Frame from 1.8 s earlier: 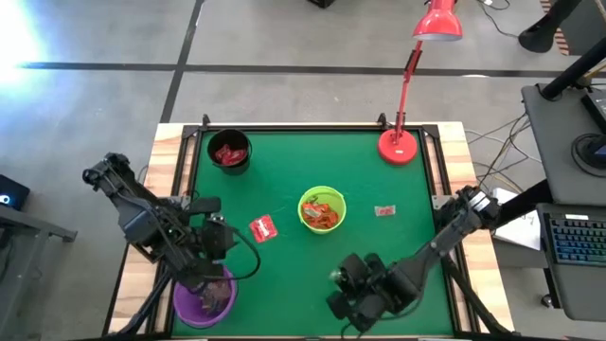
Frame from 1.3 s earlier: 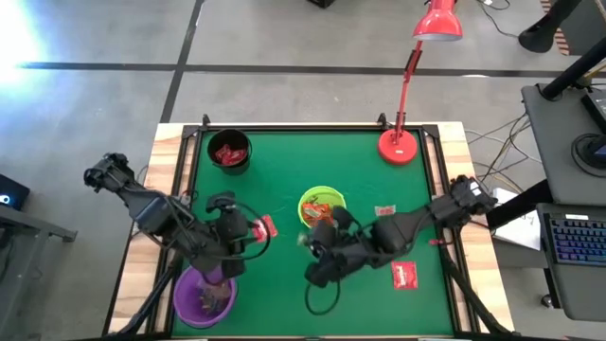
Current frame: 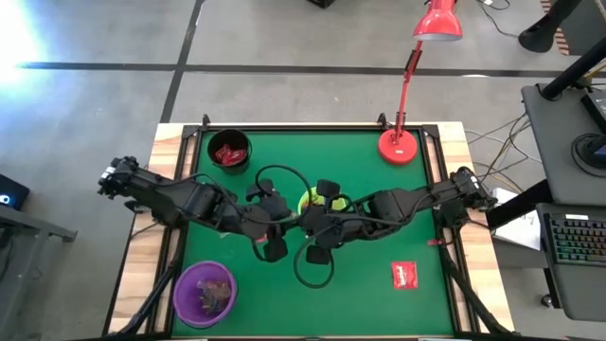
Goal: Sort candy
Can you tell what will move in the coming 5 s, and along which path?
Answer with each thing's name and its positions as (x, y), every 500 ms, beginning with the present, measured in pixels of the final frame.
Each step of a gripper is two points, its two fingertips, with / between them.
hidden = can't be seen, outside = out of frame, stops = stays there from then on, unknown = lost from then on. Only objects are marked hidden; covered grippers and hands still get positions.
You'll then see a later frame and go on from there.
robot's left gripper: (296, 214)/(298, 221) (297, 213)/(298, 219) (297, 214)/(298, 220) (295, 214)/(296, 220) (295, 217)/(295, 218) (295, 221)/(295, 221) (277, 239)/(277, 239) (235, 273)/(235, 274) (212, 289)/(212, 290) (203, 282)/(205, 287) (216, 241)/(222, 247)
robot's right gripper: (299, 220)/(299, 220) (298, 220)/(298, 220) (298, 219)/(298, 219) (297, 218)/(297, 217) (297, 221)/(297, 221) (298, 223)/(298, 219) (312, 224)/(314, 214) (321, 222)/(323, 213) stops

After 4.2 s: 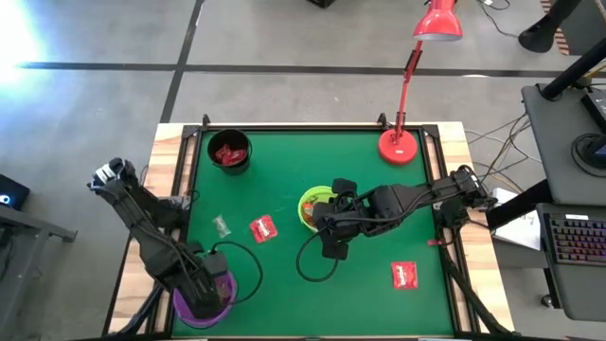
robot's left gripper: (207, 285)/(208, 286) (210, 272)/(214, 280) (220, 227)/(226, 231) (209, 215)/(217, 216) (216, 219)/(224, 219) (221, 227)/(228, 223) (216, 227)/(222, 223) (218, 228)/(225, 225) (220, 220)/(221, 219) (229, 219)/(229, 219) (237, 222)/(237, 222)
robot's right gripper: (321, 222)/(323, 213) (321, 222)/(323, 213) (321, 222)/(322, 213) (319, 204)/(322, 197) (321, 180)/(323, 172) (320, 189)/(319, 182) (328, 195)/(327, 188) stops

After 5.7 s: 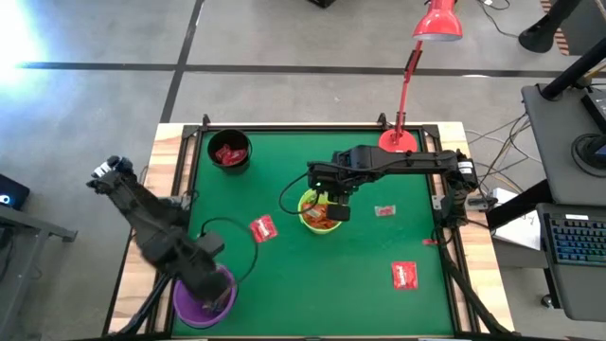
robot's left gripper: (210, 271)/(210, 271) (187, 286)/(187, 286) (192, 282)/(195, 286) (202, 269)/(206, 274) (220, 243)/(223, 250) (223, 233)/(226, 240) stops
robot's right gripper: (333, 195)/(333, 190) (342, 198)/(344, 193) (350, 212)/(352, 207) (358, 234)/(361, 229) (384, 254)/(388, 250) (401, 265)/(407, 260) (398, 274)/(404, 269) (403, 286)/(411, 283) (397, 281)/(405, 278) (384, 288)/(391, 284) (385, 283)/(392, 280)

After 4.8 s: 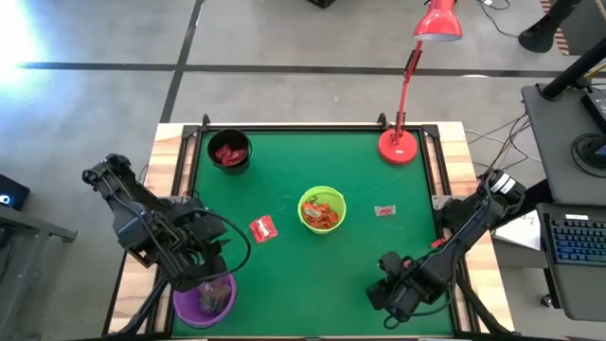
red candy packet: hidden hidden (401, 274) (401, 273) (401, 273) (401, 271) (395, 265) (377, 244) (354, 213) (335, 183) (333, 158)
robot's left gripper: (227, 231)/(230, 238) (228, 232)/(231, 239) (229, 233)/(232, 241) (230, 234)/(232, 242) (230, 235)/(233, 242) (231, 233)/(234, 241) (231, 221)/(234, 228) (229, 205)/(232, 211) (222, 189)/(226, 195) (221, 166)/(225, 171) (230, 152)/(234, 156)
robot's right gripper: (380, 289)/(387, 285) (395, 280)/(402, 277) (399, 281)/(407, 278) (401, 278)/(407, 276) (404, 277)/(405, 277) (408, 275)/(408, 275) (401, 276)/(401, 276) (382, 255)/(382, 255) (352, 222)/(352, 222) (341, 188)/(342, 188) (335, 163)/(335, 162)

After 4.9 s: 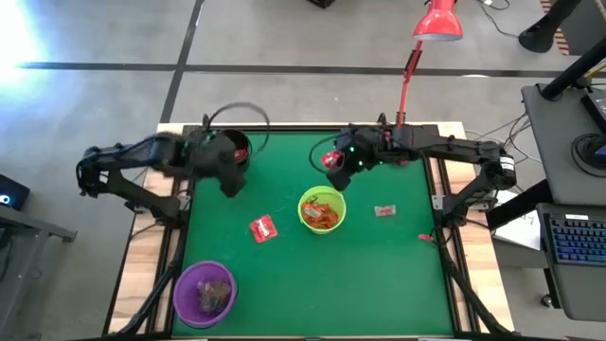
red candy packet: (332, 160) (334, 149) (336, 143) (338, 137) (340, 132) (341, 132) stops
robot's left gripper: (228, 160)/(232, 164) (275, 145)/(278, 148) (314, 140)/(318, 142) (320, 142)/(325, 144) (332, 145)/(335, 145) (334, 140)/(337, 141) stops
robot's right gripper: (335, 166)/(335, 166) (335, 155)/(335, 155) (332, 146)/(332, 146) (336, 145)/(337, 145) (337, 135)/(337, 135) (340, 138)/(340, 138) stops

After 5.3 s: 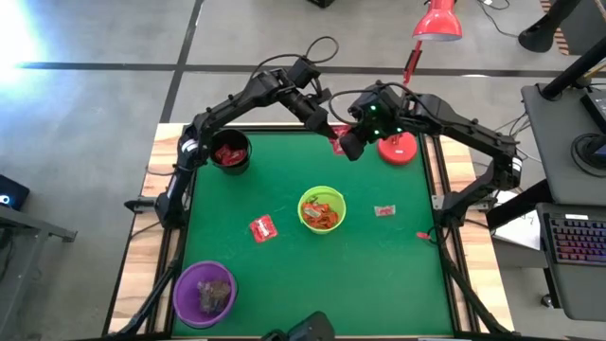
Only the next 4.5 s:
red candy packet: (340, 139) (329, 138) (302, 126) (274, 106) (259, 106) (241, 116) (228, 140) (231, 150) (238, 151) (239, 151)
robot's left gripper: (335, 138)/(335, 138) (323, 137)/(323, 137) (295, 126)/(295, 126) (269, 106)/(269, 106) (255, 97)/(255, 97) (238, 117)/(238, 117) (222, 137)/(222, 137) (220, 144)/(221, 144) (222, 146)/(226, 147) (222, 147)/(224, 150)
robot's right gripper: (341, 140)/(345, 135) (344, 138)/(349, 133) (346, 138)/(350, 132) (346, 138)/(350, 132) (346, 138)/(350, 132) (347, 138)/(350, 132) (347, 139)/(351, 133) (347, 139)/(351, 133) (351, 142)/(354, 135) (378, 152)/(384, 146)

